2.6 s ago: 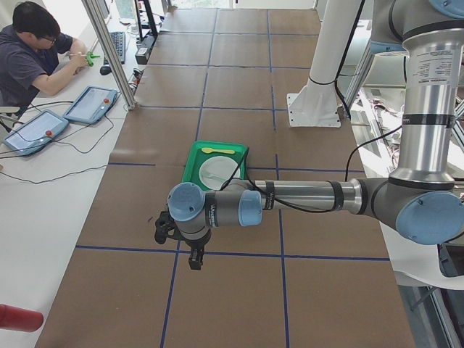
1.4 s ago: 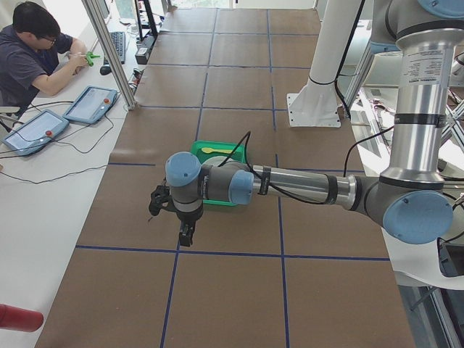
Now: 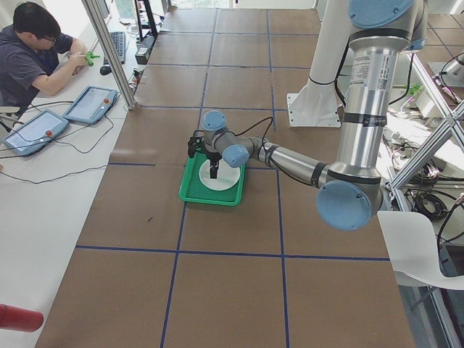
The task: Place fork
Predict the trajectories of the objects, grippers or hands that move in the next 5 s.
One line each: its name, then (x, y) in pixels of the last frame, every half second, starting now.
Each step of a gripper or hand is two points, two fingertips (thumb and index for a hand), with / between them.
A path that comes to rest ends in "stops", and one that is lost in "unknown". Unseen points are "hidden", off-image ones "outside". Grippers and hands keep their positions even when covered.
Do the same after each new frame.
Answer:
pale plastic fork: (217, 178) (217, 178) (217, 178) (217, 178) (217, 178) (219, 175) (217, 177) (212, 181) (212, 186) (211, 191) (211, 195)
robot's left gripper: (216, 179)/(218, 162) (216, 182)/(218, 166) (216, 182)/(217, 169) (216, 180)/(217, 171) (216, 179)/(217, 173) (217, 177)/(217, 174) (217, 172)/(217, 169) (209, 184)/(210, 182) (208, 192)/(209, 189) (206, 197)/(209, 186) (195, 194)/(201, 176)

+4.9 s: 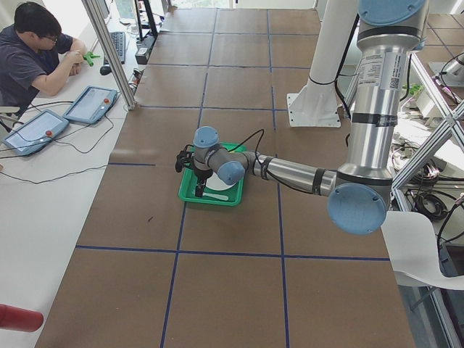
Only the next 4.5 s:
human hand on the left: (79, 54)/(83, 58) (79, 54)/(83, 58) (76, 54)/(80, 59) (70, 55)/(74, 60) stops
robot's left gripper: (199, 195)/(204, 178) (183, 198)/(193, 181) (174, 236)/(190, 216) (199, 255)/(209, 231) (204, 259)/(210, 232) stops

